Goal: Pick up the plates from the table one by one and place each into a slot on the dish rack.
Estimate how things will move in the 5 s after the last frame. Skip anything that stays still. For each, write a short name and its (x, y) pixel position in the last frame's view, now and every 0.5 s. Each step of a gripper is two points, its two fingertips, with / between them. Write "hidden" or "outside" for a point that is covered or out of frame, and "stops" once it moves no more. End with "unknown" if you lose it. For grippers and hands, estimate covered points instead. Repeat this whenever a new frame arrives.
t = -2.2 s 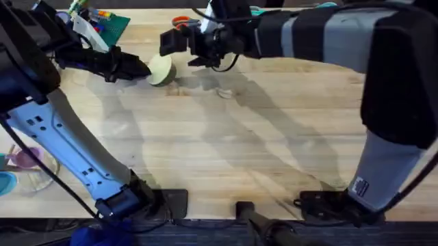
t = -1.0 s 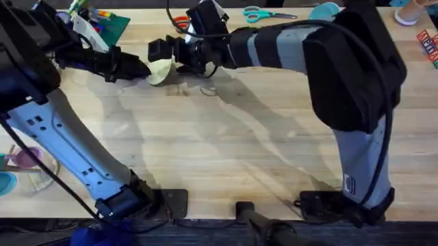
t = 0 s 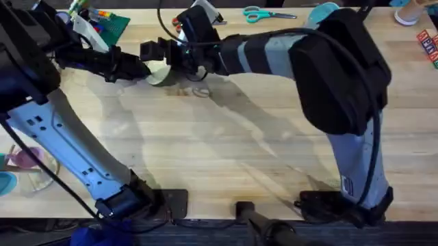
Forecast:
pale green plate: (159, 70) (159, 70) (159, 69) (159, 68) (173, 55) (206, 21) (280, 1) (342, 2) (352, 2) (360, 1) (368, 1)
robot's left gripper: (148, 72)/(148, 72) (148, 72)/(148, 72) (148, 71)/(148, 71) (148, 71)/(148, 71) (138, 62)/(138, 62) (131, 31)/(131, 31) (135, 50)/(135, 50) (131, 68)/(131, 68) (108, 63)/(157, 70) stops
robot's right gripper: (146, 58)/(171, 67) (147, 60)/(168, 69) (162, 69)/(162, 69) (162, 69)/(162, 69) (169, 58)/(169, 58) (200, 18)/(200, 18) outside outside outside outside outside

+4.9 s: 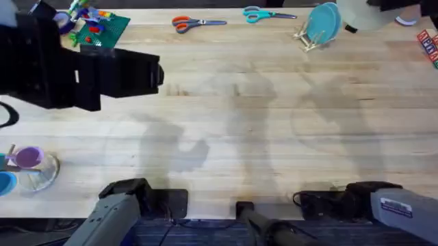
pale green plate: (369, 1) (366, 2) (363, 2) (359, 3) (359, 2) (361, 0) (358, 0) (353, 0) (348, 0) (344, 1) (337, 4)

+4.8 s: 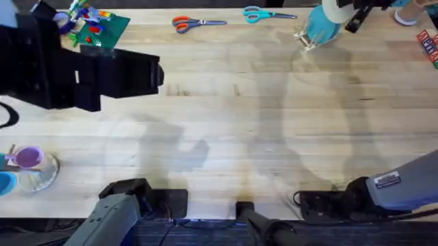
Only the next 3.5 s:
pale green plate: (339, 3) (334, 5) (328, 6) (327, 9) (325, 11) (323, 14) (321, 17) (317, 23)
robot's right gripper: (343, 0)/(343, 0) (338, 3)/(339, 3) (333, 5)/(333, 5) (331, 9)/(331, 9) (328, 12)/(328, 12) (327, 14)/(327, 14) (323, 18)/(323, 18) (321, 19)/(325, 18)

